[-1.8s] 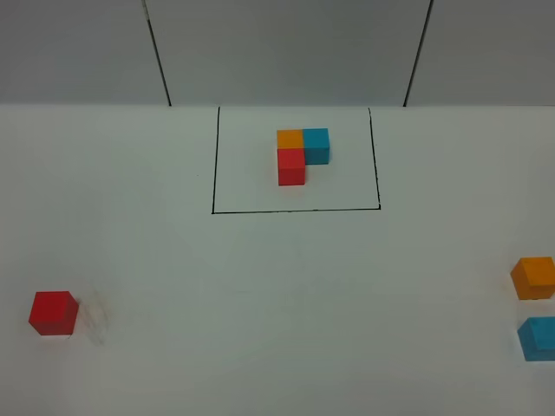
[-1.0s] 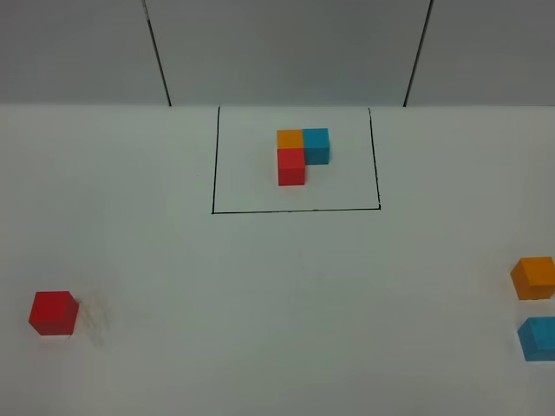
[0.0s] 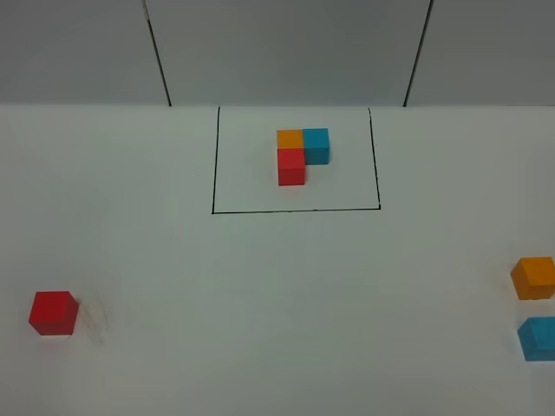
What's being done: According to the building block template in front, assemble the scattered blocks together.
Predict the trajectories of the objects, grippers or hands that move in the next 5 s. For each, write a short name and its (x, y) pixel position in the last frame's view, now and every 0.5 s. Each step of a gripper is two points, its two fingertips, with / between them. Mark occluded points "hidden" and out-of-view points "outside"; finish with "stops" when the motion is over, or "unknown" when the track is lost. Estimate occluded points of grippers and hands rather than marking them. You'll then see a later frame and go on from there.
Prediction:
left gripper: outside outside outside outside outside outside (0, 312)/(9, 312) (0, 316)/(33, 316) (7, 320)/(64, 320) (19, 323)/(80, 323) (27, 320)/(78, 319)

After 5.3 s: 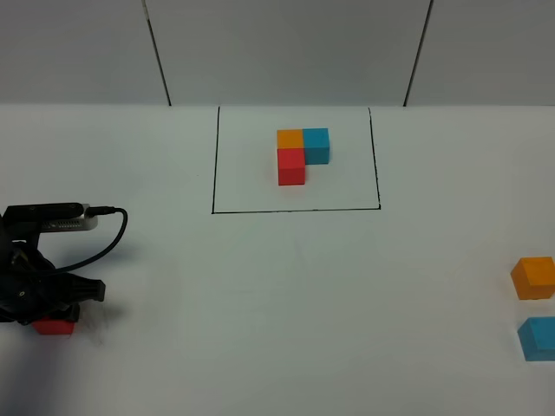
red cube: (54, 313) (42, 291) (41, 272) (78, 284) (126, 295) (185, 286) (224, 267) (235, 278) (247, 289) (253, 296) (253, 297)
left gripper: (31, 317)/(74, 316) (19, 293)/(62, 295) (20, 268)/(61, 280) (63, 269)/(87, 304) (117, 278)/(123, 321) (178, 270)/(187, 310) (218, 252)/(227, 288) (231, 263)/(239, 299) (243, 274)/(252, 309) (249, 280)/(258, 315) (250, 282)/(258, 316)

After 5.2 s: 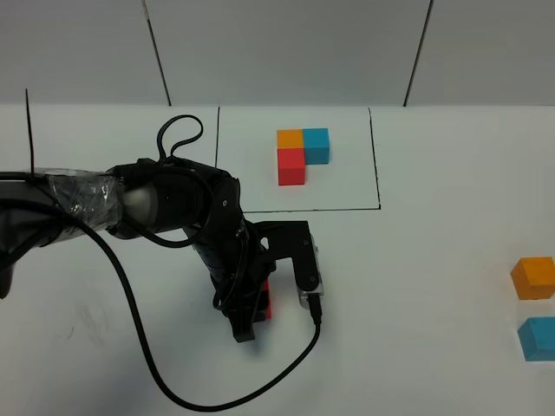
left gripper: (250, 283)/(258, 317) (249, 278)/(259, 319) (248, 273)/(261, 320) (250, 255)/(264, 299) (259, 235)/(274, 280) (260, 218)/(278, 261) (216, 209)/(258, 231) (134, 189)/(194, 198) (56, 169)/(121, 177) outside outside

